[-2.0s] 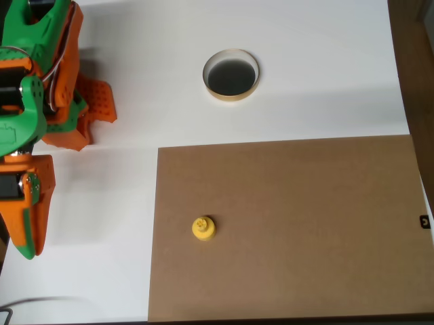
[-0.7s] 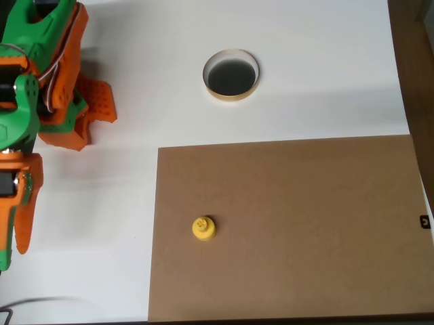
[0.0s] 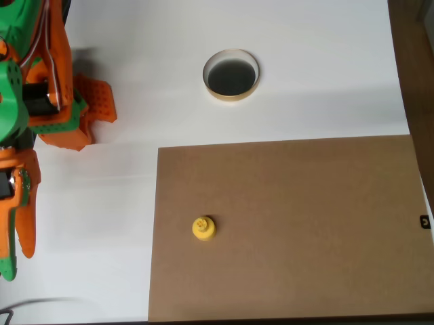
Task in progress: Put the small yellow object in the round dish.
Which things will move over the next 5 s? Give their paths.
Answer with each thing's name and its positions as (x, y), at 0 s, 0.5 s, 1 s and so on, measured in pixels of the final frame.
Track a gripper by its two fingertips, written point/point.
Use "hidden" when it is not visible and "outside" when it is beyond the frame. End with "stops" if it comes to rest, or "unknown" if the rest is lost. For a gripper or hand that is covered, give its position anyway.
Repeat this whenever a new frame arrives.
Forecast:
small yellow peg: (203, 228) (203, 228) (203, 228) (203, 228) (203, 228) (203, 228) (203, 228) (203, 228) (204, 227) (209, 205) (224, 148)
gripper: (28, 263)/(14, 279) (57, 266)/(50, 288) (101, 257)/(108, 281) (139, 242)/(156, 268) (168, 212)/(190, 232) (182, 211)/(208, 232) (191, 211)/(216, 230) (198, 223)/(220, 240) (196, 227)/(206, 235) (199, 205)/(211, 212) (219, 146)/(233, 147)

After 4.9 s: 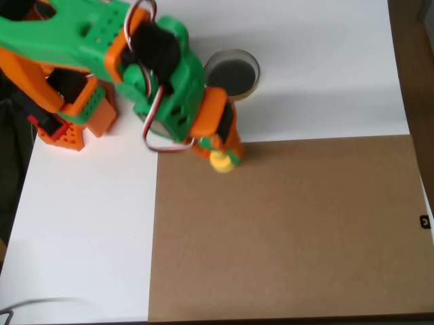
small yellow peg: (222, 160) (233, 97) (229, 67) (225, 54) (226, 64) (231, 71) stops
gripper: (215, 159)/(229, 162) (225, 102)/(239, 98) (217, 62)/(229, 55) (216, 63)/(227, 56) (217, 76)/(228, 70) (217, 75)/(237, 64) (212, 82)/(239, 67) (209, 159)/(243, 147) (177, 246)/(208, 257) (122, 282)/(135, 309) (62, 280)/(52, 311)

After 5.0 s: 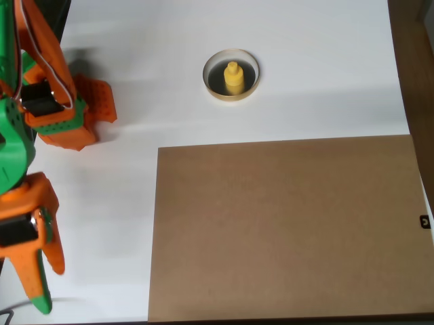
gripper: (62, 280)/(52, 311) (63, 258)/(51, 285) (68, 240)/(53, 264) (60, 237)/(47, 253) (63, 236)/(63, 236) (58, 238)/(58, 239) stops

